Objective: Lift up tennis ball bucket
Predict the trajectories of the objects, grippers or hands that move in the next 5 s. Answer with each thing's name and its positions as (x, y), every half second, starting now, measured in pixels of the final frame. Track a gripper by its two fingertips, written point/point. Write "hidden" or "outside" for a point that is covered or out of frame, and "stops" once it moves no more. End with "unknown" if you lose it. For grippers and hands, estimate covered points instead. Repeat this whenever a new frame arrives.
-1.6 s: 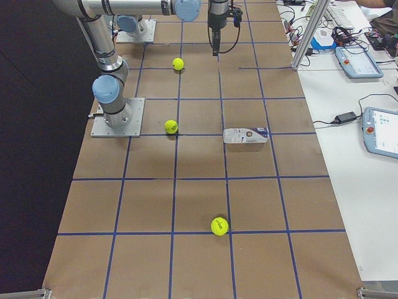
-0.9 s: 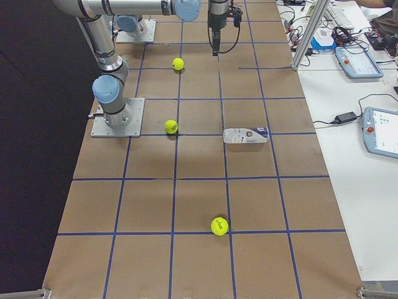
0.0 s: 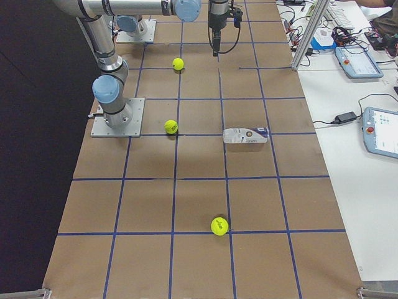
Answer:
white tennis ball can: (246, 136) (246, 136) (246, 136) (246, 136) (246, 136) (246, 135) (247, 133) (246, 126) (239, 96) (232, 66) (229, 59)
robot's right gripper: (215, 43)/(215, 56) (216, 43)/(216, 56) (222, 53)/(222, 66) (243, 86)/(243, 99) (251, 114)/(252, 129) (251, 127)/(252, 142) (250, 130)/(252, 142) (253, 123)/(254, 129) (250, 79)/(253, 83) (236, 53)/(241, 55) (228, 49)/(233, 49)

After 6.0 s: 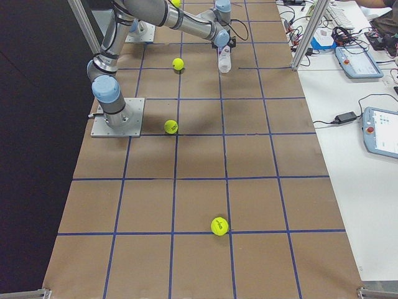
white tennis ball can: (225, 57) (225, 57) (225, 57) (225, 57) (225, 57) (225, 58) (225, 58) (225, 58) (227, 55) (229, 52) (231, 48)
robot's left gripper: outside outside outside (218, 3)/(217, 3) (218, 17)/(219, 13) (225, 30)/(227, 24) (226, 40)/(229, 33) (225, 44)/(227, 38) (225, 47)/(227, 43) (228, 43)/(228, 42) (235, 33)/(236, 33)
robot's right gripper: (218, 52)/(230, 52) (220, 49)/(235, 48) (230, 42)/(245, 45) (227, 39)/(237, 50) (217, 42)/(219, 55) (214, 42)/(215, 55) stops

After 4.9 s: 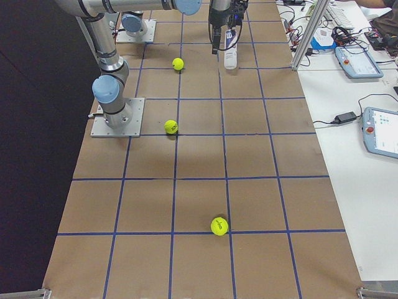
white tennis ball can: (231, 49) (234, 43) (238, 38) (240, 34) (239, 37) stops
robot's left gripper: (234, 35)/(234, 35) (240, 27)/(240, 27) (241, 21)/(241, 22) (243, 26)/(243, 26) (242, 30)/(242, 30) (242, 28)/(242, 34) (242, 21)/(242, 30) (233, 0)/(235, 9) outside/(219, 0) outside outside

